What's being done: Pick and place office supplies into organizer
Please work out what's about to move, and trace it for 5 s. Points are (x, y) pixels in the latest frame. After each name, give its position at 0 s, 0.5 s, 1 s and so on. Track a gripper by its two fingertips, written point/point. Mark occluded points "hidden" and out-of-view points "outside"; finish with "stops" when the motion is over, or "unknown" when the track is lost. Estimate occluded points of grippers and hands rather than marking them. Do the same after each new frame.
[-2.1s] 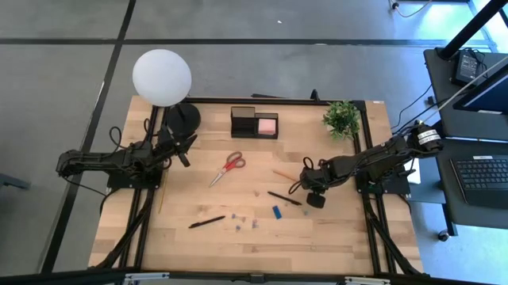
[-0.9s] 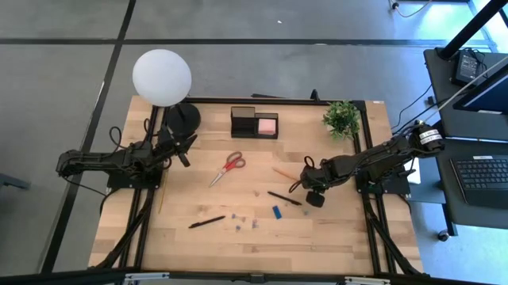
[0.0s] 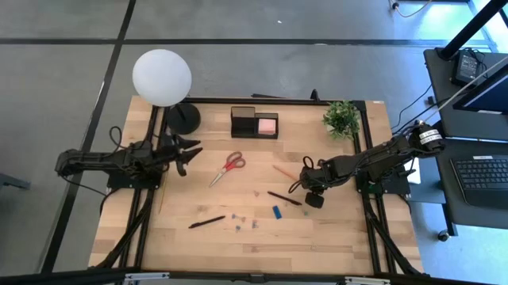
robot's left gripper: (201, 143)/(203, 149) (212, 148)/(213, 155) (237, 154)/(237, 162) (252, 154)/(250, 161) (260, 166)/(258, 173) (266, 167)/(263, 174) (271, 169)/(268, 175) (271, 169)/(268, 176) (271, 170)/(268, 176) stops

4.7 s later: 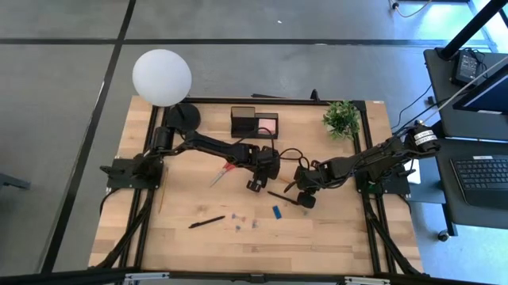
orange pencil: (283, 177) (283, 177) (283, 177) (281, 166) (277, 136) (276, 111) (263, 115) (261, 117) stops
robot's left gripper: (269, 171)/(267, 175) (268, 172)/(268, 173) (268, 170)/(268, 170) (266, 163)/(266, 163) (266, 130)/(266, 131) (259, 119)/(259, 120) (251, 125)/(251, 126) (251, 128)/(251, 129) (251, 128)/(251, 129) (251, 127)/(251, 128) (251, 125)/(250, 133)
robot's right gripper: (302, 188)/(303, 187) (302, 188)/(303, 187) (300, 188)/(300, 187) (297, 180)/(298, 177) (300, 158)/(304, 150) (292, 138)/(298, 128) (276, 129)/(279, 120) (260, 121)/(263, 112) (256, 121)/(257, 113) stops

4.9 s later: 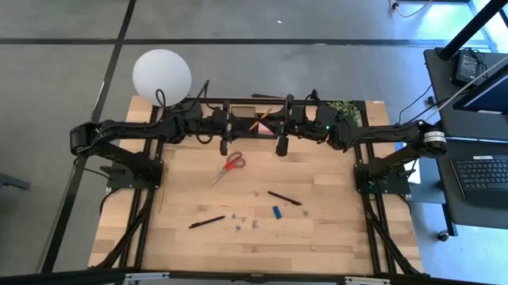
orange pencil: (260, 120) (259, 110) (256, 105) (249, 107) (244, 108) (243, 112) (242, 116) (240, 117) stops
robot's left gripper: (251, 124)/(251, 131) (233, 124)/(233, 132) (221, 121)/(222, 128) (221, 124)/(222, 131) (221, 124)/(222, 131) (221, 125)/(221, 132) (221, 125)/(222, 132) (221, 125)/(222, 132) (220, 125)/(221, 132) (227, 136)/(229, 145) (232, 148)/(236, 156)
robot's right gripper: (256, 118)/(257, 116) (258, 109)/(258, 107) (241, 99)/(242, 98) (237, 103)/(238, 102) (242, 104)/(243, 103) (242, 107)/(243, 106) (241, 109)/(243, 106) (241, 108)/(244, 102) (256, 132)/(258, 121) (274, 141)/(275, 130) (276, 143)/(277, 133)

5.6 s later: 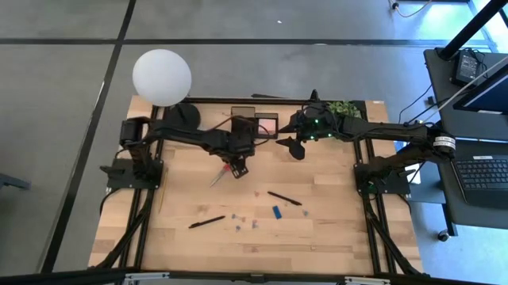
red-handled scissors: (229, 166) (229, 166) (229, 166) (229, 166) (229, 166) (229, 165) (233, 150) (245, 110) (241, 104) (237, 97) (237, 96)
robot's left gripper: (233, 155)/(238, 164) (233, 154)/(238, 162) (234, 155)/(239, 163) (234, 159)/(238, 166) (234, 161)/(237, 164) (236, 160)/(238, 163) (246, 148)/(247, 152) (246, 90)/(247, 95) (230, 83)/(231, 87) (233, 88)/(236, 92) (235, 88)/(237, 91)

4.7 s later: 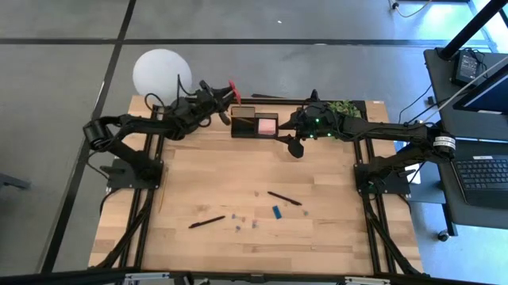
robot's right gripper: (275, 139)/(277, 129) (274, 137)/(276, 127) (267, 119)/(270, 108) (250, 118)/(252, 107) (252, 103)/(258, 92) (235, 107)/(240, 95) (235, 101)/(239, 93) (236, 99)/(238, 94) (237, 97)/(238, 95) stops

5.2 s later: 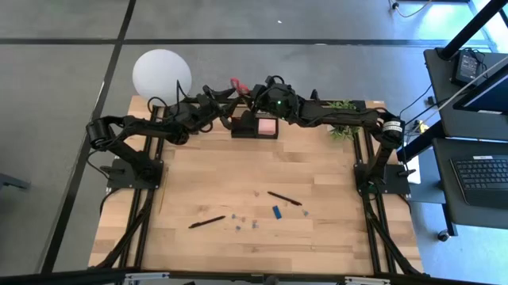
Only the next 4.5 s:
red-handled scissors: (242, 91) (242, 91) (241, 96) (241, 100) (241, 104) (242, 104) (241, 106) (239, 109) (237, 112) (236, 114)
robot's left gripper: (236, 90)/(241, 97) (230, 91)/(237, 98) (213, 103)/(218, 109) (211, 109)/(215, 115) (211, 109)/(215, 115) (212, 110)/(215, 116) stops
robot's right gripper: (240, 93)/(241, 91) (240, 93)/(241, 91) (240, 94)/(241, 93) (238, 103)/(239, 101) (239, 107)/(240, 106) (240, 105)/(241, 103) (241, 108)/(243, 105) (241, 108)/(243, 105) (245, 111)/(246, 108) (266, 149)/(267, 141)

